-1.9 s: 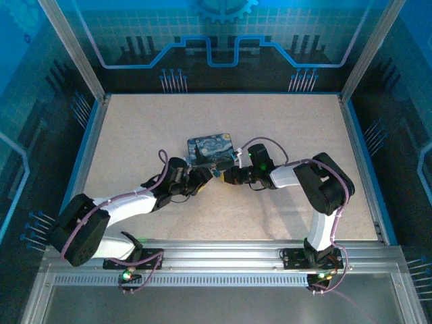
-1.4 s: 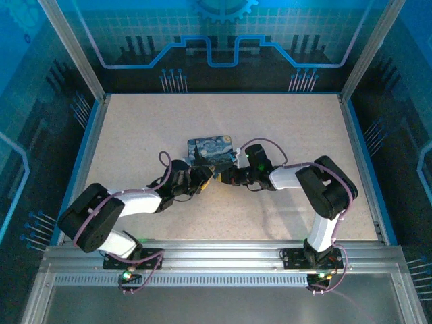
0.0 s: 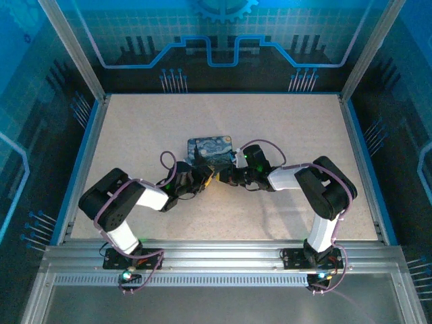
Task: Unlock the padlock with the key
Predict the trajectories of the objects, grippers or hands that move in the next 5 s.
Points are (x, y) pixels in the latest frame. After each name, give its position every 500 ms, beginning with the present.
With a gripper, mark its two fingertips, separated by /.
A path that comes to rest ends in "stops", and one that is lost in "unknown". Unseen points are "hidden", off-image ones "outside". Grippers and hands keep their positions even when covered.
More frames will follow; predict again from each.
robot's right gripper: (217, 179)/(217, 179) (216, 177)/(217, 178) (221, 173)/(227, 174) (231, 156)/(243, 148) (240, 154)/(260, 137) (225, 179)/(236, 153) (218, 193)/(221, 171) (213, 191)/(216, 173) (211, 185)/(213, 175) (212, 180)/(213, 176) (212, 178)/(213, 177)

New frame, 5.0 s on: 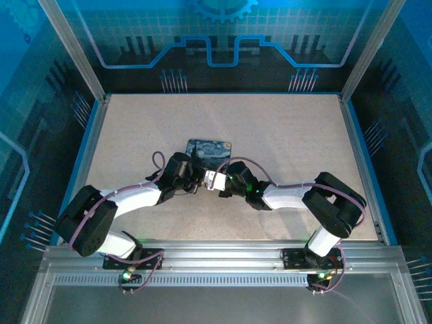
blue Starry Night tin box: (208, 159) (208, 159) (208, 157) (207, 158) (207, 158) (210, 154) (213, 152) (217, 151) stops
small blue padlock: (205, 176) (205, 176) (207, 174) (207, 174) (210, 173) (216, 170) (220, 170) (223, 169) (225, 171) stops
small silver key: hidden hidden (213, 178) (214, 178) (217, 178) (221, 174) (224, 175) (226, 176) (226, 178) stops
robot's left gripper: (206, 175)/(206, 174) (206, 175)/(206, 174) (207, 175)/(208, 174) (205, 179)/(209, 172) (183, 174)/(192, 160) (172, 165)/(185, 151) (187, 160)/(195, 150) (195, 159)/(201, 151) (198, 161)/(203, 154) (198, 162)/(204, 155) (199, 164)/(205, 157)
robot's right gripper: (212, 178)/(213, 177) (212, 177)/(213, 177) (213, 177)/(213, 177) (214, 181)/(214, 181) (216, 180)/(216, 180) (221, 176)/(221, 176) (224, 171)/(224, 171) (227, 178)/(227, 178) (231, 180)/(234, 180) (237, 173)/(244, 172) (228, 160)/(238, 159)

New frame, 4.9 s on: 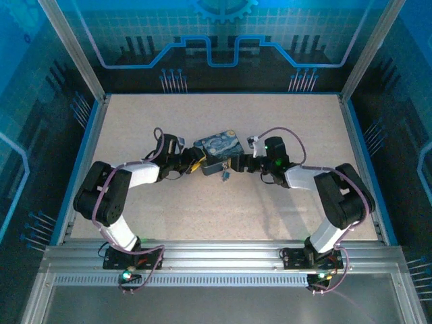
small blue padlock: (226, 173) (225, 170) (225, 170) (224, 170) (224, 170) (224, 170) (224, 169) (225, 169) (225, 169) (226, 167) (229, 165)
small silver key: (225, 180) (223, 176) (223, 176) (223, 176) (223, 176) (223, 176) (222, 176) (222, 175) (223, 175) (224, 173) (227, 171)
robot's right gripper: (230, 161)/(240, 160) (225, 155)/(235, 154) (230, 164)/(238, 164) (226, 163)/(232, 163) (225, 166)/(229, 166) (224, 166)/(227, 167) (224, 166)/(226, 166) (225, 166)/(225, 166) (226, 165)/(226, 165) (227, 164)/(227, 164) (231, 160)/(231, 160)

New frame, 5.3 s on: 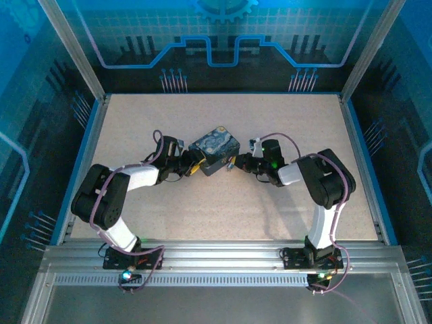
small blue padlock: (231, 164) (238, 170) (246, 186) (250, 209) (246, 210) (245, 209) stops
small silver key: (229, 170) (236, 175) (245, 192) (251, 215) (248, 217) (246, 216) stops
robot's left gripper: (199, 166)/(204, 159) (193, 166)/(201, 157) (171, 154)/(187, 144) (152, 156)/(173, 149) (151, 159)/(172, 151) (150, 160)/(171, 152) (149, 162)/(170, 154) (143, 160)/(164, 151) (134, 158)/(157, 151) (136, 158)/(160, 154) (141, 153)/(165, 152)
robot's right gripper: (233, 161)/(233, 161) (240, 159)/(240, 159) (247, 180)/(247, 180) (250, 204)/(250, 204) (246, 206)/(246, 206) (240, 202)/(243, 202) (245, 187)/(252, 186) (274, 164)/(289, 164) (289, 162)/(312, 164) (288, 162)/(311, 163) (283, 153)/(306, 152)

